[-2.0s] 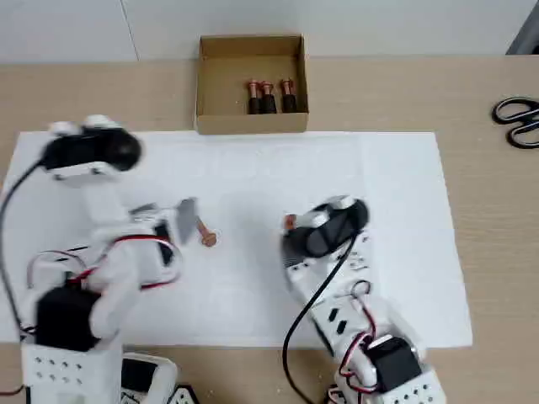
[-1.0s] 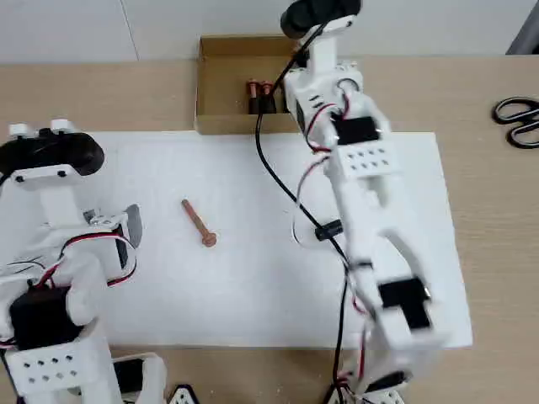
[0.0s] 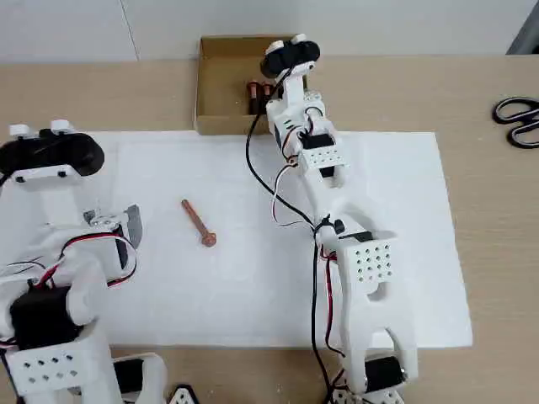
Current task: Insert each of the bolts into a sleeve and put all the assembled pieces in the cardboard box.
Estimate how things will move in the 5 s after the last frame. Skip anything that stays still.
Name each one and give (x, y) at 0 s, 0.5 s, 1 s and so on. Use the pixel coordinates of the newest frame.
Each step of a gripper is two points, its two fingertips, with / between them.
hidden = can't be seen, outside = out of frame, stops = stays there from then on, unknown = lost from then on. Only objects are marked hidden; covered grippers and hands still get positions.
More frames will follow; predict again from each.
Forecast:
copper bolt in black sleeve: (253, 97) (244, 99) stops
right gripper: (275, 101)/(290, 97) (273, 94)/(294, 90) (293, 87)/(316, 83) (332, 132)/(359, 130) (344, 219)/(372, 216) (341, 232)/(369, 230) (338, 226)/(365, 229) (328, 214)/(354, 224) (319, 201)/(342, 219) (315, 209)/(337, 231) (323, 216)/(339, 234)

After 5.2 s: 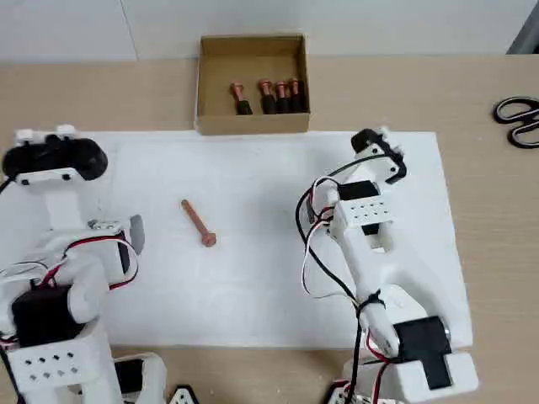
right gripper: (328, 219)/(341, 234) (329, 220)/(342, 234) (330, 215)/(349, 225) (331, 210)/(355, 216) (332, 205)/(362, 207) (329, 219)/(358, 218) (327, 231)/(355, 227) (327, 233)/(354, 227) (326, 230)/(351, 224) (327, 230)/(348, 223) (334, 227)/(352, 221)

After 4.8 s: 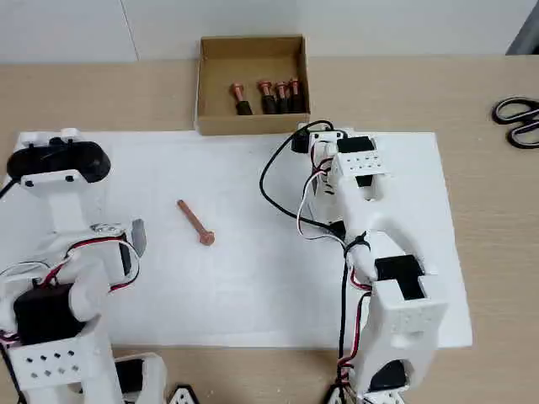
copper bolt: (196, 223) (196, 223) (196, 223) (194, 224) (191, 226) (192, 226) (191, 228) (192, 209) (194, 184) (205, 188) (216, 201)
black sleeve: (337, 227) (350, 221) (357, 212) (357, 217) (357, 217) (357, 216) (357, 216) (365, 215) (374, 215) (383, 216) hidden
left gripper: (139, 221)/(98, 226) (139, 226)/(99, 229) (173, 212)/(143, 214) (195, 216)/(176, 219) (190, 219)/(179, 220) (192, 223)/(181, 223) (197, 235)/(184, 234) (196, 222)/(183, 219) (193, 203)/(182, 196) (194, 201)/(189, 189) (200, 208)/(200, 196)
right gripper: (328, 230)/(346, 224) (341, 223)/(360, 217) (347, 215)/(367, 208) (347, 221)/(367, 214) (347, 220)/(367, 214) (347, 220)/(367, 213) (347, 219)/(367, 212) (354, 218)/(375, 212) (364, 217)/(384, 212) (380, 209)/(401, 205) (391, 195)/(412, 194)

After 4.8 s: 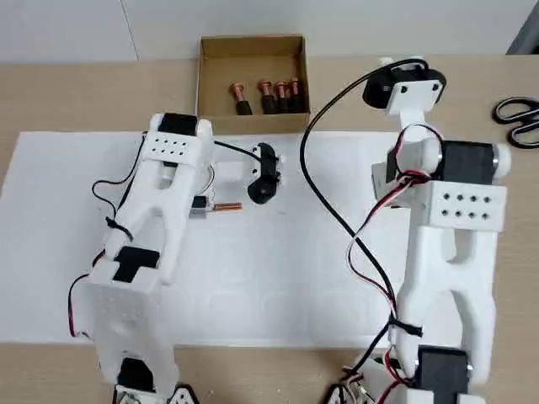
copper bolt: (213, 208) (221, 191) (221, 191) (221, 191) (221, 191) (221, 191) (220, 190) (217, 197) hidden hidden hidden
thin white sheet: (235, 239) (235, 239) (235, 239) (235, 239) (235, 239) (235, 239) (234, 239) (212, 246) (197, 252) stops
left gripper: (200, 215)/(200, 203) (199, 197)/(199, 185) (204, 139)/(188, 123) (201, 116)/(165, 120) (214, 151)/(178, 165) (225, 178)/(193, 199) (226, 185)/(206, 203) (222, 196)/(211, 205) (218, 203)/(206, 206) (214, 204)/(197, 202) (207, 202)/(188, 198)

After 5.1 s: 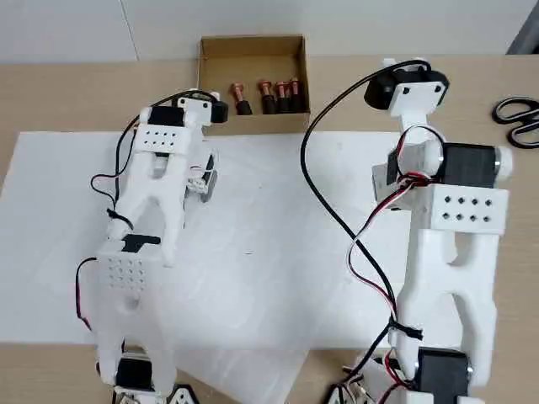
copper bolt: hidden (183, 202) (174, 201) (175, 195) (184, 180) (181, 162) (178, 144) (206, 140) (254, 145) (295, 154) (302, 167)
black sleeve: hidden hidden hidden hidden hidden hidden (373, 205) (358, 210) (334, 219) (314, 226) (315, 226)
left gripper: (205, 201)/(186, 198) (189, 190)/(170, 187) (183, 194)/(166, 192) (182, 189)/(170, 186) (192, 176)/(179, 174) (189, 159)/(175, 158) (186, 143)/(171, 143) (215, 138)/(199, 139) (263, 142)/(248, 143) (304, 150)/(289, 152) (312, 164)/(296, 166)
right gripper: (391, 196)/(412, 194) (391, 196)/(412, 194) (391, 196)/(412, 194) (390, 196)/(411, 195) (383, 197)/(404, 196) (373, 200)/(395, 197) (364, 202)/(387, 198) (346, 209)/(368, 204) (323, 219)/(343, 212) (304, 226)/(323, 219) (305, 227)/(324, 219)

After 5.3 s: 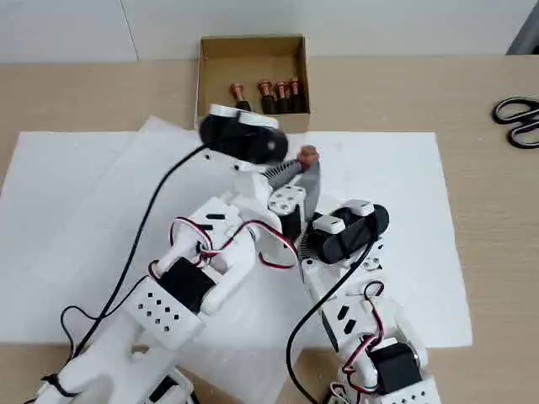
copper bolt: (306, 163) (303, 162) (309, 169) (307, 188) (307, 200) (309, 214) (311, 221) hidden hidden hidden hidden
left gripper: (316, 161)/(300, 163) (313, 157)/(297, 161) (319, 166)/(303, 168) (317, 186)/(301, 187) (317, 199)/(300, 197) (317, 211)/(295, 200) (280, 191)/(235, 187) (157, 183)/(116, 185) (156, 189)/(115, 188) (154, 195)/(114, 190) (153, 199)/(113, 192)
right gripper: (306, 227)/(325, 220) (306, 227)/(325, 220) (305, 227)/(324, 220) (303, 227)/(322, 220) (303, 227)/(323, 220) (304, 227)/(323, 220) (302, 227)/(323, 220) (335, 210)/(355, 203) (302, 164)/(320, 157) (268, 118)/(285, 112) (248, 90)/(264, 84)

